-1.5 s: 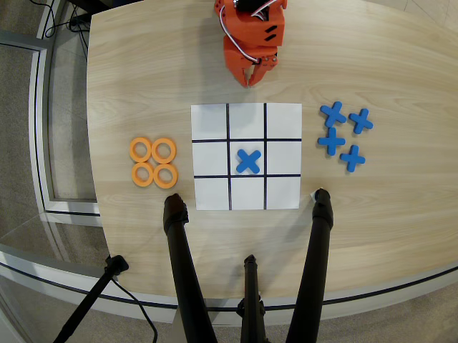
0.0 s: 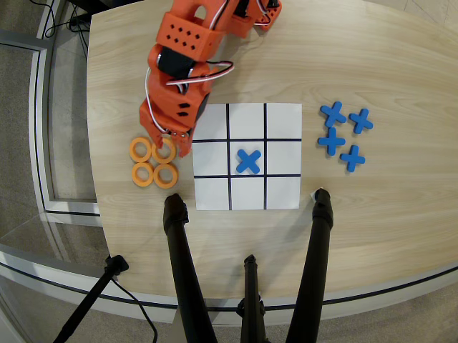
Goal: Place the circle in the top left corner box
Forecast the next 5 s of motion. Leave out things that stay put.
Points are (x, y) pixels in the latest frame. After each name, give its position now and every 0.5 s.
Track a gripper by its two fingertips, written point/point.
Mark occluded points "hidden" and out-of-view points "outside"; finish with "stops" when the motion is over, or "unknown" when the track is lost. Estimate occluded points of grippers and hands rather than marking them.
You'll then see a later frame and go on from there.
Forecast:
orange ring: (164, 150) (164, 149) (164, 149) (165, 148) (161, 130) hidden (233, 158) (272, 182) (280, 189) stops
gripper: (164, 149)/(176, 154) (167, 151)/(179, 156) (169, 152)/(180, 157) (169, 147)/(180, 153) (170, 126)/(175, 128) (184, 96)/(186, 97) (244, 162)/(246, 162) (281, 187)/(283, 187) (290, 194)/(293, 193) stops

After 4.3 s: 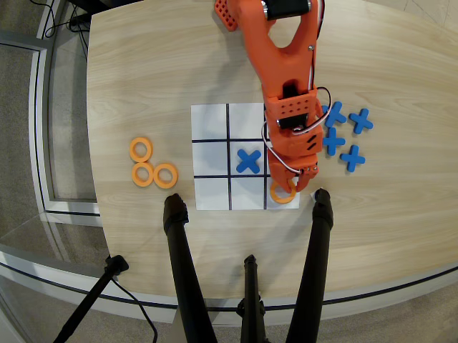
gripper: (290, 192)/(292, 192) (290, 195)/(292, 195) (290, 191)/(292, 191) (289, 192)/(294, 191) (282, 200)/(289, 200) (275, 163)/(286, 163) (251, 86)/(252, 86) (211, 75)/(211, 75) (182, 7)/(182, 7) (180, 12)/(180, 12) (180, 12)/(180, 12)

